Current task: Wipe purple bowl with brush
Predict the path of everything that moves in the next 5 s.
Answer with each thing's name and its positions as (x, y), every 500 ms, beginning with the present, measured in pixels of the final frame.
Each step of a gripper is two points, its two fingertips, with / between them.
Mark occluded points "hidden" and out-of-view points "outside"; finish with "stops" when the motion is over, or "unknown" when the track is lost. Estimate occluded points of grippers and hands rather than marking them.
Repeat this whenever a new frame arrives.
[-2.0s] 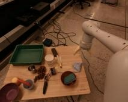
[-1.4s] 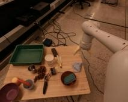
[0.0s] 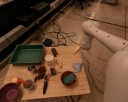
robot's right gripper: (88, 57)/(74, 56) (88, 57)/(74, 56) (85, 58)/(71, 57) (78, 61)/(65, 62) (72, 66)/(59, 69) (71, 66)/(58, 70) (58, 70)/(43, 76) (53, 77)/(39, 84) (53, 82)/(38, 88) (53, 82)/(38, 88) (52, 83)/(38, 90)

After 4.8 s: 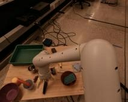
dish brush with black handle: (48, 79) (48, 79) (48, 79) (48, 79) (48, 79) (48, 79) (47, 71) (48, 70) (46, 68) (41, 67) (34, 69)
robot's right gripper: (53, 82)/(38, 89) (51, 84)/(36, 91) (52, 84)/(38, 90) (52, 85)/(40, 90) (47, 86)/(44, 87) (47, 86)/(46, 86) (48, 80)/(47, 81) (49, 75)/(48, 75) (51, 72)/(50, 72) (49, 70)/(49, 70) (40, 74)/(40, 74)

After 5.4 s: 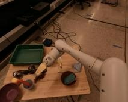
dish brush with black handle: (28, 73) (28, 73) (22, 75) (14, 84) (14, 88) (14, 88) (14, 87) (13, 87) (14, 87) (16, 86) (15, 86)
robot's right gripper: (37, 76)/(37, 76) (38, 76)/(37, 76) (34, 77)/(34, 77) (25, 85)/(25, 85) (25, 88)/(25, 88) (25, 89)/(25, 89) (24, 88)/(23, 88) (23, 87)/(22, 87) (24, 87)/(23, 87) (25, 87)/(25, 87) (25, 87)/(25, 87)

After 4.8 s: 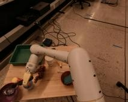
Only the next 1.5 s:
dish brush with black handle: (16, 86) (13, 86) (10, 87) (8, 87)
robot's right gripper: (25, 87)/(25, 87) (22, 87)/(22, 87) (17, 85)/(16, 86) (16, 87)/(16, 87)

